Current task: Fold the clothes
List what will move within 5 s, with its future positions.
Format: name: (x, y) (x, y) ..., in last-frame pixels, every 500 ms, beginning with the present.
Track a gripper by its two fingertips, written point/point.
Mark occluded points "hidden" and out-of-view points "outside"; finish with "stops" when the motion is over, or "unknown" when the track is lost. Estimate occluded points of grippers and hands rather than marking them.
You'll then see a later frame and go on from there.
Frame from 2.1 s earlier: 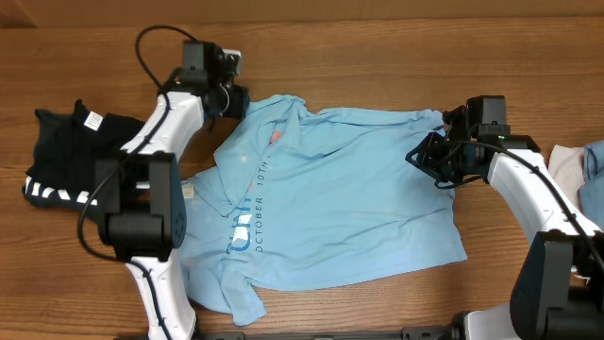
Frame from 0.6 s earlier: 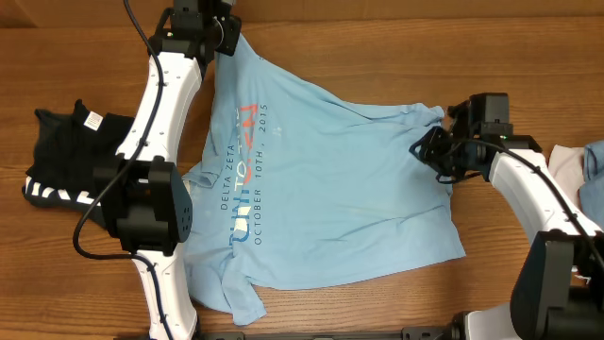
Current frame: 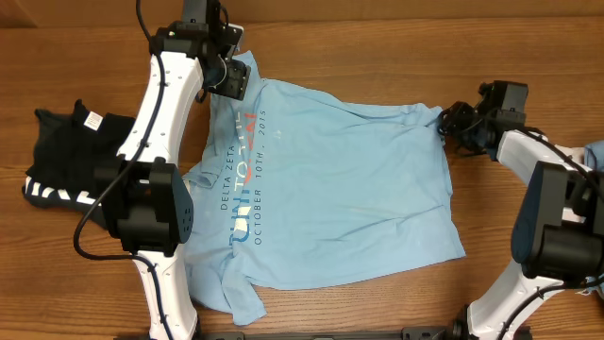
light blue printed t-shirt: (308, 192) (309, 190) (313, 184) (318, 178) (318, 178) (316, 178) (314, 176) (314, 176) (314, 176) (309, 175) (294, 175)
robot's left gripper: (215, 80)/(244, 87) (215, 79)/(245, 85) (215, 76)/(246, 82) (201, 95)/(243, 102) (194, 79)/(233, 84) (210, 98)/(211, 98) (191, 94)/(199, 93) (182, 92)/(188, 91) (194, 120)/(204, 117) (189, 103)/(189, 103) (147, 73)/(160, 65)
robot's right gripper: (441, 116)/(453, 126) (436, 115)/(436, 115) (478, 50)/(478, 50) (485, 70)/(504, 97) (453, 156)/(476, 180) (442, 153)/(466, 176) (436, 157)/(460, 179) (430, 159)/(454, 179) (428, 155)/(451, 174) (428, 154)/(451, 174) (426, 157)/(441, 168)

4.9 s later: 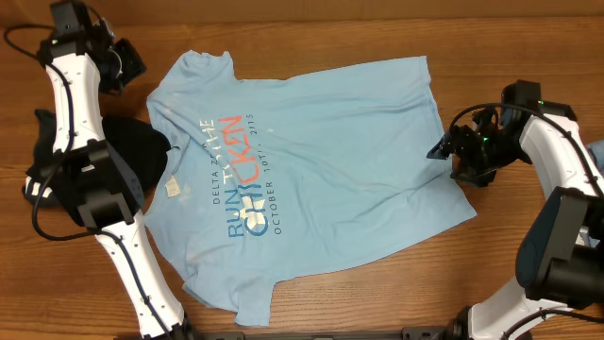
light blue printed t-shirt: (294, 175) (294, 175) (344, 171) (340, 170) (315, 163) (311, 158) (319, 154) stops
robot's left gripper: (137, 73)/(147, 65) (180, 21)/(204, 17) (189, 64)/(213, 63) (232, 167)/(232, 167) (180, 132)/(189, 128) (233, 122)/(240, 122) (233, 105)/(244, 105) (195, 121)/(203, 120) (241, 278)/(245, 277) (213, 282)/(230, 266) (220, 263)/(220, 263)
robot's right gripper: (428, 157)/(450, 175) (415, 150)/(415, 150) (476, 149)/(486, 164) (466, 130)/(479, 147) (438, 131)/(449, 139) (401, 116)/(401, 116) (431, 93)/(448, 108) (480, 129)/(507, 157) (462, 173)/(493, 202) stops

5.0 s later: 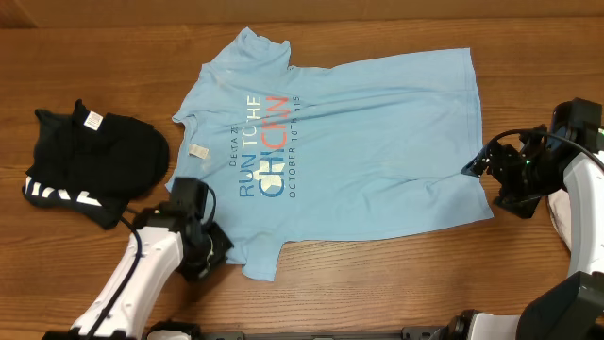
light blue printed t-shirt: (323, 152) (323, 152) (323, 152) (326, 156) (328, 144) (327, 128) stops
robot's left gripper: (220, 263)/(220, 263) (217, 232)/(217, 232) (214, 237)/(214, 237) (206, 247)/(206, 247) (208, 181)/(208, 181) (204, 143)/(204, 143) (193, 150)/(204, 142) (252, 198)/(270, 193) (257, 176)/(257, 176) (242, 123)/(260, 123) (226, 165)/(228, 165)
robot's right gripper: (462, 172)/(493, 201) (442, 206)/(471, 236) (451, 220)/(451, 220) (457, 243)/(457, 243) (452, 200)/(452, 200) (455, 138)/(455, 139) (449, 153)/(467, 182) (448, 157)/(468, 187) stops

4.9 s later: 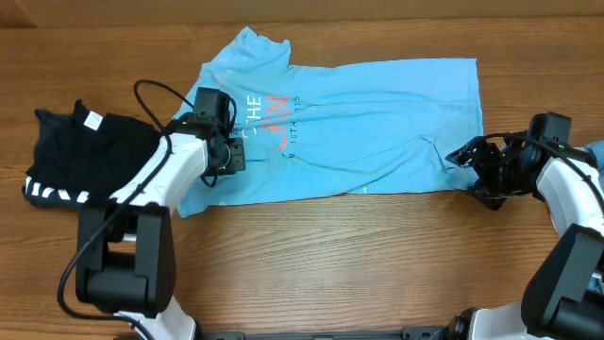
robot's left gripper: (225, 164)/(229, 163) (212, 127)/(218, 126) (221, 207)/(230, 203) (194, 206)/(200, 203) (179, 213)/(190, 206) stops
robot's right gripper: (447, 158)/(468, 189) (447, 158)/(468, 189) (457, 174)/(473, 194) (461, 190)/(461, 190) (469, 189)/(475, 198) (420, 182)/(420, 182) (465, 161)/(465, 161) (436, 191)/(436, 191) (467, 157)/(467, 157) (455, 168)/(462, 177) (448, 161)/(448, 161)

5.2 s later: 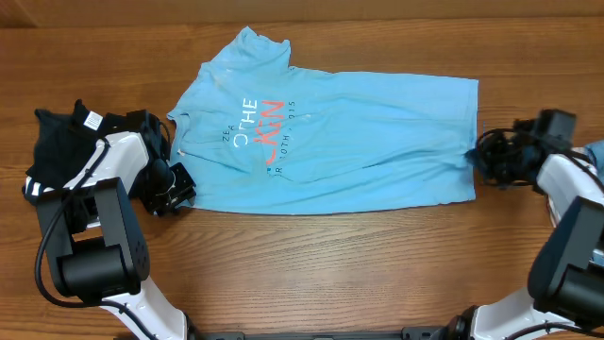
light blue printed t-shirt: (319, 137) (319, 137) (319, 137) (322, 140) (322, 141) (321, 142) (332, 146) (341, 150) (343, 151) (327, 161) (323, 162)
robot's left gripper: (178, 212)/(191, 204) (178, 212)/(191, 203) (179, 209)/(192, 200) (179, 209)/(193, 200) (180, 208)/(192, 200) (180, 163)/(199, 154) (178, 152)/(198, 143) (184, 154)/(201, 148) (220, 210)/(220, 210) (201, 236)/(201, 236) (181, 168)/(196, 162)
robot's right gripper: (467, 154)/(467, 154) (464, 177)/(471, 191) (464, 186)/(468, 192) (482, 210)/(482, 211) (485, 209)/(489, 214) (452, 183)/(452, 183) (467, 211)/(467, 211) (475, 197)/(486, 215) (473, 166)/(485, 188) (473, 167)/(484, 187) (459, 217)/(461, 219)

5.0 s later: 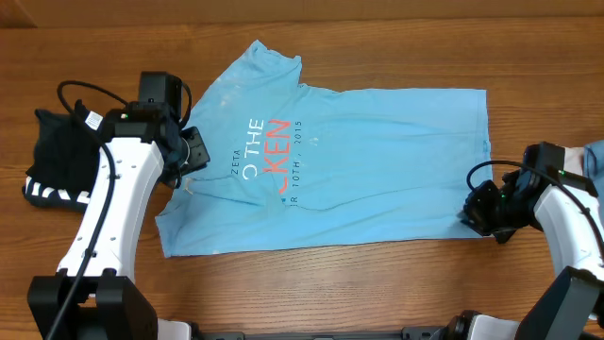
light blue printed t-shirt: (323, 162) (332, 167) (339, 170) (340, 170) (340, 170) (341, 169) (345, 174) (345, 175) stops
robot's left gripper: (181, 168)/(196, 162) (182, 170)/(198, 164) (178, 149)/(209, 142) (213, 54)/(246, 54) (249, 53)/(270, 55) (259, 46)/(259, 46) (250, 68)/(250, 68) (246, 89)/(246, 89) (246, 92)/(246, 92) (238, 92)/(239, 92) (230, 95)/(230, 95)
robot's right gripper: (459, 217)/(461, 219) (461, 235)/(461, 235) (469, 194)/(475, 210) (463, 105)/(475, 120) (452, 133)/(464, 148) (466, 118)/(479, 132) (478, 109)/(491, 123) (493, 97)/(505, 109) (494, 102)/(500, 108) (499, 96)/(499, 96) (499, 119)/(499, 119)

